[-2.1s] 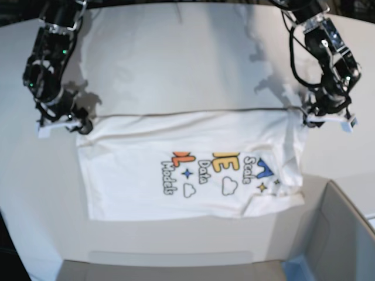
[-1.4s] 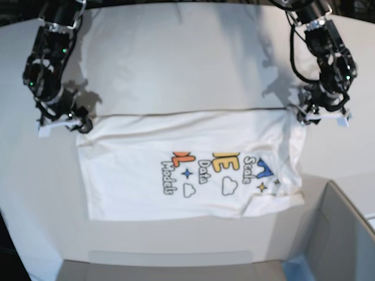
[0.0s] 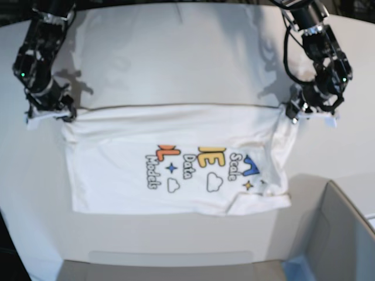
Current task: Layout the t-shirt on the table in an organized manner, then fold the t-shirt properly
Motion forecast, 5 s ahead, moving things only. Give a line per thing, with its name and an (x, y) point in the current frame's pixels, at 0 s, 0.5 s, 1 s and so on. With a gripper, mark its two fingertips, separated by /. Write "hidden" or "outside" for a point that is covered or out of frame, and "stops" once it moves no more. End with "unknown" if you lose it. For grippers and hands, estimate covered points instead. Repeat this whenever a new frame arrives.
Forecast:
white printed t-shirt: (178, 159) (177, 141) (172, 129) stops
robot's left gripper: (286, 115)/(285, 116) (286, 94)/(286, 94) (287, 81)/(285, 83) (292, 85)/(285, 89) (285, 139)/(277, 142) (245, 153)/(235, 148) (255, 167)/(247, 160) (255, 173)/(249, 165) (297, 187)/(288, 191) (283, 173)/(276, 178) (282, 177)/(275, 182)
robot's right gripper: (70, 119)/(69, 118) (69, 97)/(68, 96) (62, 84)/(60, 83) (61, 94)/(53, 89) (65, 126)/(56, 122) (105, 133)/(94, 132) (108, 134)/(97, 132) (146, 150)/(136, 147) (148, 141)/(137, 138) (143, 134)/(132, 132) (143, 133)/(133, 131)

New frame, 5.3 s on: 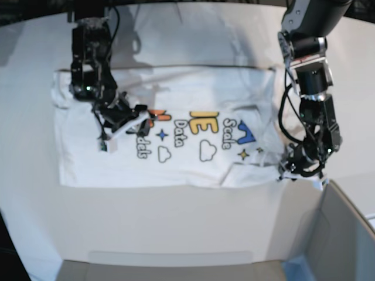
robot's left gripper: (280, 174)/(274, 179) (279, 177)/(272, 181) (278, 168)/(268, 175) (279, 171)/(269, 178) (277, 181)/(267, 188) (282, 173)/(272, 179) (272, 174)/(262, 181) (269, 186)/(268, 187) (268, 199)/(267, 199) (275, 177)/(274, 178) (271, 177)/(270, 177)
robot's right gripper: (143, 133)/(133, 131) (143, 133)/(133, 131) (143, 133)/(133, 131) (143, 133)/(133, 131) (143, 130)/(133, 128) (141, 129)/(131, 127) (141, 129)/(131, 126) (141, 129)/(131, 127) (118, 151)/(107, 148) (58, 188)/(49, 184) (56, 180)/(48, 176)

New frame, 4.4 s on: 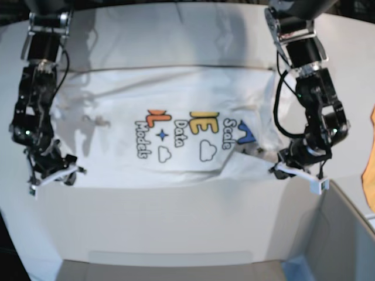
white printed t-shirt: (171, 126) (171, 126) (171, 126) (171, 126) (171, 125) (171, 122) (169, 114) (168, 110) (168, 109) (167, 105) (168, 101)
robot's left gripper: (271, 177)/(270, 177) (274, 177)/(273, 178) (271, 177)/(270, 178) (271, 178)/(270, 178) (273, 180)/(272, 180) (274, 165)/(273, 165) (283, 149)/(282, 149) (284, 128)/(283, 128) (276, 124)/(276, 124) (273, 106)/(273, 106) (283, 108)/(283, 108)
robot's right gripper: (71, 181)/(61, 177) (48, 183)/(40, 177) (69, 169)/(60, 165) (66, 166)/(66, 166) (72, 161)/(72, 161) (63, 159)/(63, 158) (52, 146)/(51, 145) (51, 140)/(50, 139) (50, 147)/(49, 147) (54, 127)/(53, 127) (37, 121)/(37, 121)

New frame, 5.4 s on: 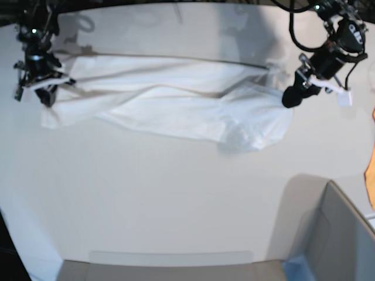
white printed t-shirt: (170, 98) (172, 94) (171, 94) (171, 94) (170, 94) (169, 94) (169, 94) (168, 96) (165, 105) (161, 115) (161, 115)
robot's left gripper: (282, 104)/(282, 104) (278, 101)/(278, 102) (274, 85)/(273, 85) (276, 82)/(271, 85) (274, 82)/(269, 85) (291, 88)/(288, 91) (230, 112)/(230, 112) (228, 110)/(228, 110) (227, 123)/(227, 123) (228, 127)/(228, 127) (228, 126)/(228, 127)
robot's right gripper: (47, 103)/(47, 103) (55, 74)/(54, 73) (51, 75)/(50, 75) (55, 78)/(45, 73) (57, 71)/(46, 66) (49, 82)/(36, 77) (79, 124)/(72, 122) (113, 123)/(112, 123) (124, 95)/(124, 95) (120, 99)/(119, 99) (95, 98)/(86, 90)

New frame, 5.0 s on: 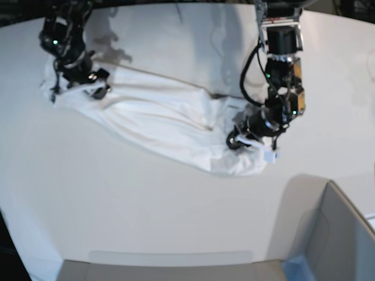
white printed t-shirt: (161, 115) (161, 115) (168, 120) (175, 125) (176, 126) (176, 126) (177, 126) (179, 127) (179, 127) (174, 125) (177, 124)
robot's left gripper: (228, 126)/(228, 127) (228, 126)/(228, 126) (249, 121)/(249, 121) (256, 120)/(256, 120) (257, 120)/(257, 120) (257, 119)/(257, 119) (258, 119)/(257, 119) (258, 119)/(258, 119) (252, 119)/(251, 119) (248, 114)/(248, 114) (239, 119)/(239, 119)
robot's right gripper: (95, 98)/(86, 90) (85, 78)/(80, 69) (71, 103)/(65, 93) (88, 111)/(80, 103) (66, 115)/(57, 107) (45, 103)/(36, 98) (52, 105)/(45, 99) (72, 120)/(65, 114) (84, 131)/(76, 126) (71, 132)/(69, 131) (59, 143)/(57, 142)

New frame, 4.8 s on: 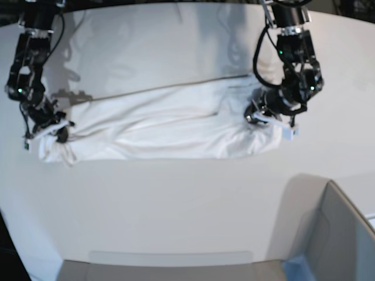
white printed t-shirt: (171, 124) (186, 123) (195, 123) stops
robot's left gripper: (243, 119)/(243, 119) (257, 135)/(257, 135) (281, 124)/(281, 124) (279, 121)/(279, 121) (276, 114)/(276, 114) (276, 114)/(276, 115) (277, 114)/(276, 114) (281, 128)/(278, 131) (261, 125)/(253, 128) (272, 124)/(263, 128) (273, 126)/(262, 130)
robot's right gripper: (61, 139)/(59, 138) (85, 140)/(82, 141) (139, 143)/(136, 145) (153, 138)/(150, 140) (165, 125)/(152, 134) (203, 125)/(190, 138) (143, 149)/(133, 154) (136, 135)/(133, 136) stops

